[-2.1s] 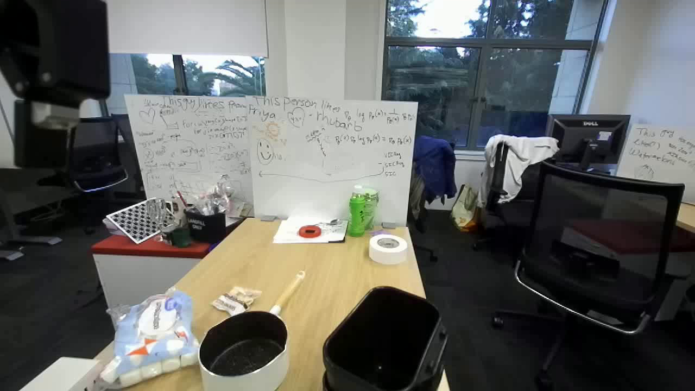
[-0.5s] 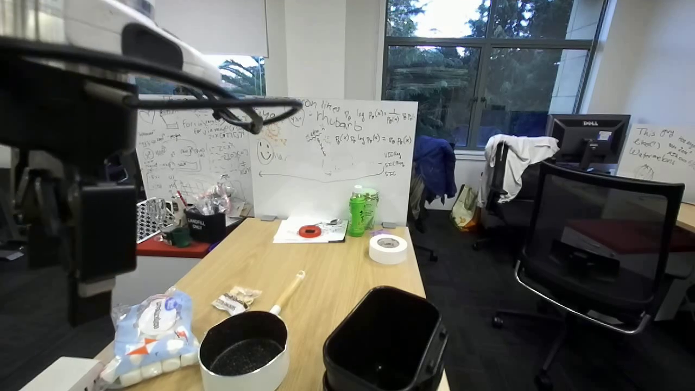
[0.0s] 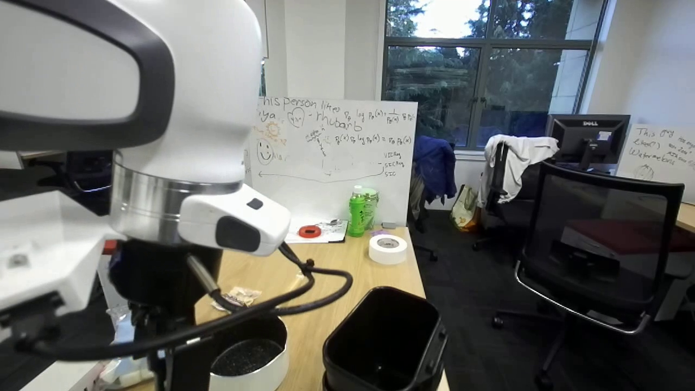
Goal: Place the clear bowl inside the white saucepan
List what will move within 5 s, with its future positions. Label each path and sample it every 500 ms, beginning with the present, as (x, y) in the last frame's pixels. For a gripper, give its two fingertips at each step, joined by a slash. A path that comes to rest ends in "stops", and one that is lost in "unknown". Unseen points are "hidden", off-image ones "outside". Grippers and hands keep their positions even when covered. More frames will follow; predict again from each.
black plastic bin: (384, 346) (384, 346) (384, 346) (384, 346) (384, 346) (386, 346) (391, 344) (398, 341) (402, 340) (408, 339) (408, 339)

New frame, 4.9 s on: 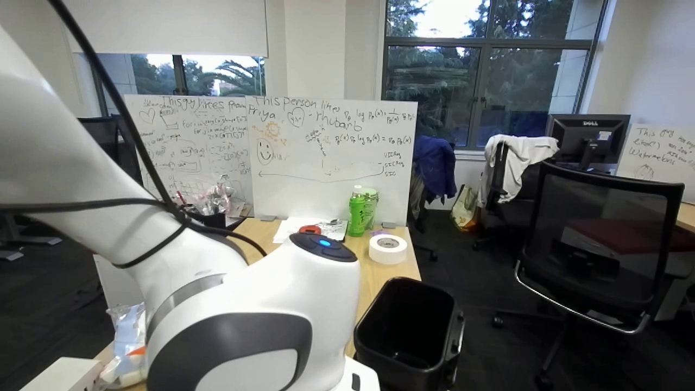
clear bowl with marshmallows: hidden hidden hidden hidden hidden hidden (148, 362) (178, 311) (214, 305) (225, 309) (236, 312)
black robot gripper: outside outside outside outside outside outside (138, 333)/(132, 329) (169, 289)/(164, 285) (204, 285)/(201, 281) (218, 289)/(214, 286) (232, 293)/(228, 290)

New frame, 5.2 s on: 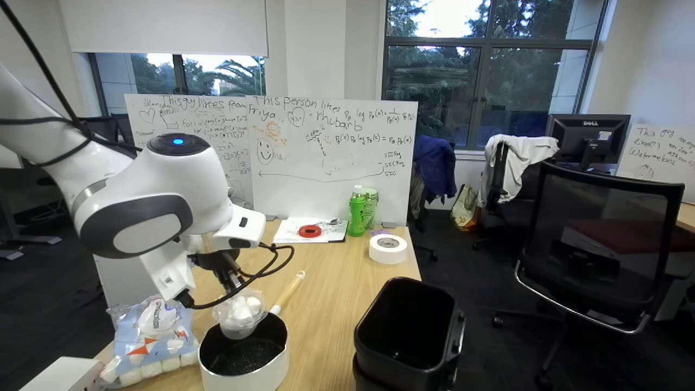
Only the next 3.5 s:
clear bowl with marshmallows: (240, 314) (273, 321) (273, 328) (264, 335) (257, 341) stops
white saucepan with wooden handle: (247, 346) (258, 345) stops
black robot gripper: (238, 294)/(233, 292) (266, 302)/(262, 299) (265, 310)/(260, 307) (257, 318)/(252, 314) (251, 325)/(244, 319) (259, 325)/(240, 307) (252, 325)/(234, 302) (247, 325)/(231, 301)

